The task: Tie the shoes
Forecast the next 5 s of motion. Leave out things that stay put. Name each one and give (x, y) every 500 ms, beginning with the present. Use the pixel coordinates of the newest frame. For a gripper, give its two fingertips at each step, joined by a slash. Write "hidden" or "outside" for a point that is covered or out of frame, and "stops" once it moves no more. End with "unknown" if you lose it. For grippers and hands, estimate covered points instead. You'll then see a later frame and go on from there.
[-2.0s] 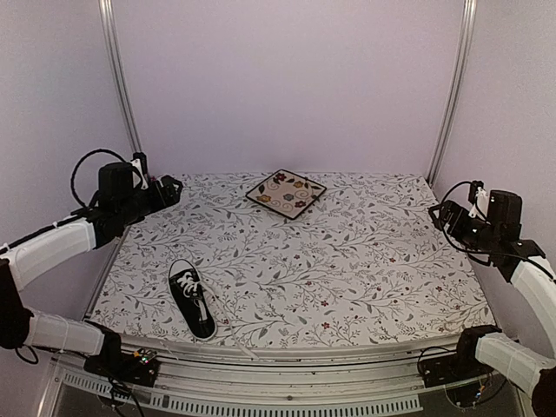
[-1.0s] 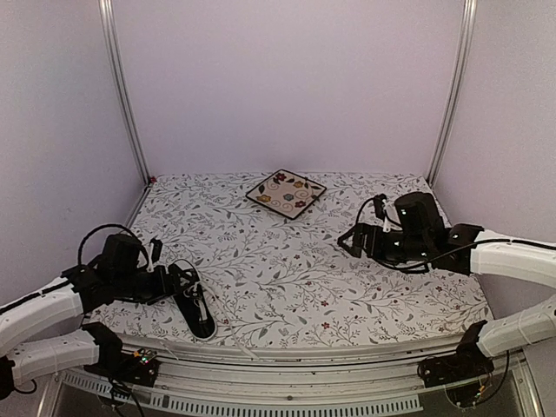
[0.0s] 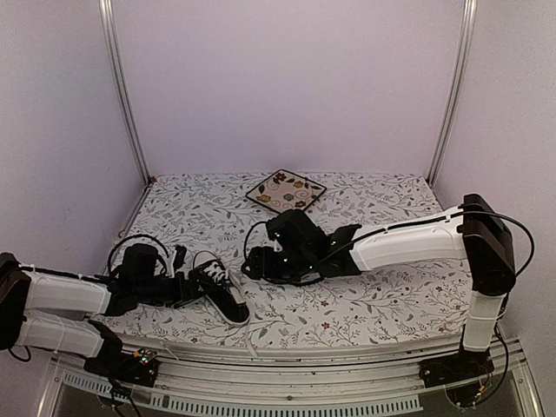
black sneaker with white laces: (221, 289) (221, 289) (221, 289) (226, 286) (312, 219) (292, 264) (277, 285) stops
robot's left gripper: (203, 294)/(217, 286) (195, 276)/(209, 266) (182, 287)/(196, 273) (181, 289)/(195, 275) (181, 290)/(195, 275) (183, 288)/(197, 273) (184, 281)/(200, 268) (215, 247)/(234, 244) (306, 239)/(323, 246) (321, 274)/(333, 282) (328, 263)/(339, 271)
robot's right gripper: (242, 269)/(266, 273) (218, 267)/(239, 266) (215, 285)/(239, 282) (230, 282)/(232, 282) (330, 210)/(332, 210) (296, 260)/(298, 260) (268, 272)/(293, 276) (311, 256)/(343, 262) (368, 247)/(396, 259) (376, 249)/(402, 264) (373, 252)/(399, 267)

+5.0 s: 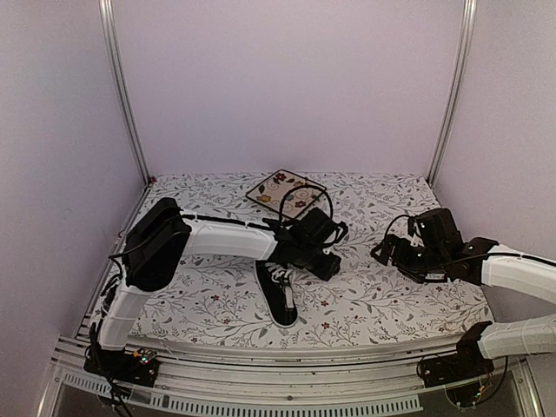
robot's left gripper: (328, 263)/(339, 271) (327, 267)/(335, 272) (332, 269)/(332, 269) (248, 190)/(248, 190) (195, 249)/(195, 249) (207, 250)/(207, 250) (214, 242)/(214, 242) (218, 239)/(218, 239) (256, 227)/(256, 227) (284, 226)/(284, 226) (260, 234)/(280, 236)
robot's right gripper: (373, 252)/(399, 267) (372, 251)/(398, 266) (373, 250)/(398, 265) (367, 254)/(392, 267) (348, 259)/(370, 266) (330, 269)/(350, 274) (317, 260)/(339, 261) (334, 266)/(339, 266) (352, 246)/(352, 246) (326, 198)/(326, 198) (321, 214)/(321, 214)

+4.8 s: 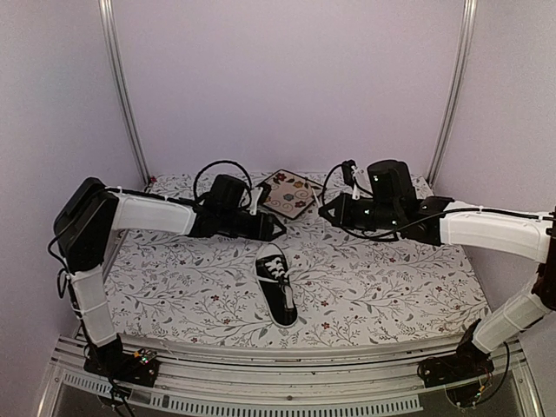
robot's left gripper: (272, 230)/(287, 231) (250, 251)/(266, 252) (256, 253)/(266, 253) (260, 252)/(264, 252) (265, 243)/(265, 243) (290, 243)/(290, 243) (296, 249)/(296, 249) (296, 253)/(296, 253) (293, 251)/(293, 251) (297, 249)/(297, 249) (300, 254)/(300, 254)
robot's right gripper: (321, 210)/(321, 210) (319, 216)/(319, 216) (319, 218)/(319, 218) (319, 218)/(319, 218) (316, 210)/(316, 210) (297, 186)/(297, 186) stops

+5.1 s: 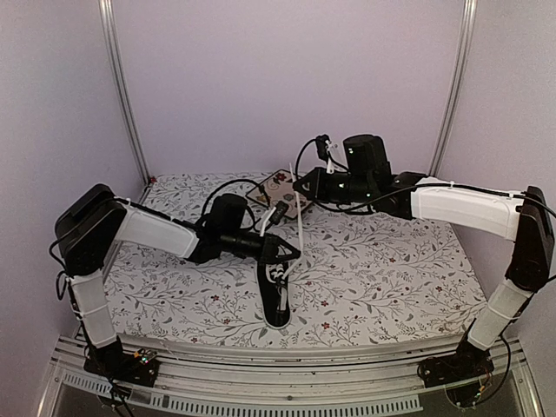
robot's left gripper: (300, 255)/(301, 255) (302, 256)/(304, 257) (303, 257)/(305, 258) (304, 258)/(304, 258) (298, 259)/(298, 259) (287, 258)/(287, 258) (278, 255)/(278, 255) (273, 253)/(273, 253) stops
robot's right gripper: (294, 185)/(294, 185) (294, 185)/(294, 185) (294, 181)/(294, 181) (294, 181)/(294, 181) (288, 192)/(288, 192) (258, 219)/(260, 220) (259, 217)/(284, 222) (306, 232)/(321, 233) (289, 248)/(301, 245) (277, 266)/(288, 264) (278, 258)/(279, 258)

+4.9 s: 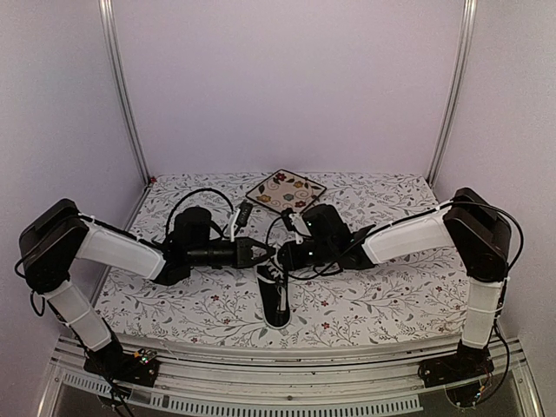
robot's left gripper: (275, 251)/(275, 251) (273, 249)/(273, 249) (274, 246)/(274, 246) (272, 247)/(272, 247) (279, 243)/(279, 243) (278, 245)/(280, 244) (251, 252)/(269, 250) (235, 280)/(245, 284) (254, 279)/(260, 283) (266, 282)/(268, 283) (260, 283)/(260, 283)
robot's right gripper: (274, 258)/(276, 257) (295, 250)/(295, 250) (266, 271)/(266, 271) (267, 258)/(267, 258) (255, 260)/(255, 260) (250, 269)/(250, 269) (252, 272)/(252, 272) (258, 269)/(258, 269) (258, 271)/(258, 271) (259, 271)/(259, 271) (265, 273)/(270, 273)

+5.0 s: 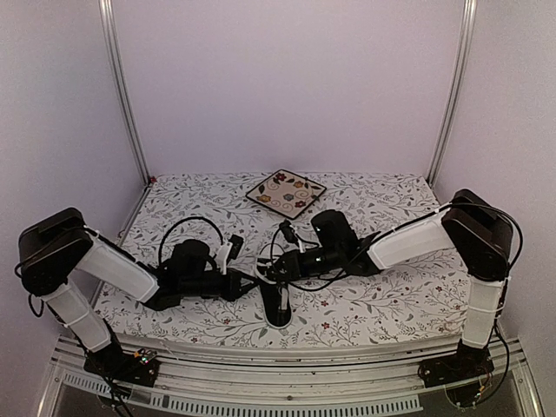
robot's left gripper: (259, 283)/(259, 283) (247, 303)/(247, 303) (246, 307)/(246, 307) (246, 307)/(246, 307) (248, 301)/(248, 301) (249, 296)/(249, 296) (251, 303)/(251, 303) (262, 314)/(262, 314) (258, 306)/(258, 306) (252, 304)/(252, 304) (251, 305)/(251, 305)
robot's right gripper: (267, 273)/(274, 273) (270, 247)/(286, 244) (257, 257)/(274, 251) (273, 253)/(275, 253) (306, 245)/(306, 245) (287, 254)/(301, 254) (286, 258)/(288, 258) (289, 264)/(292, 264) (292, 259)/(292, 259) (289, 287)/(296, 285) (262, 249)/(276, 245)

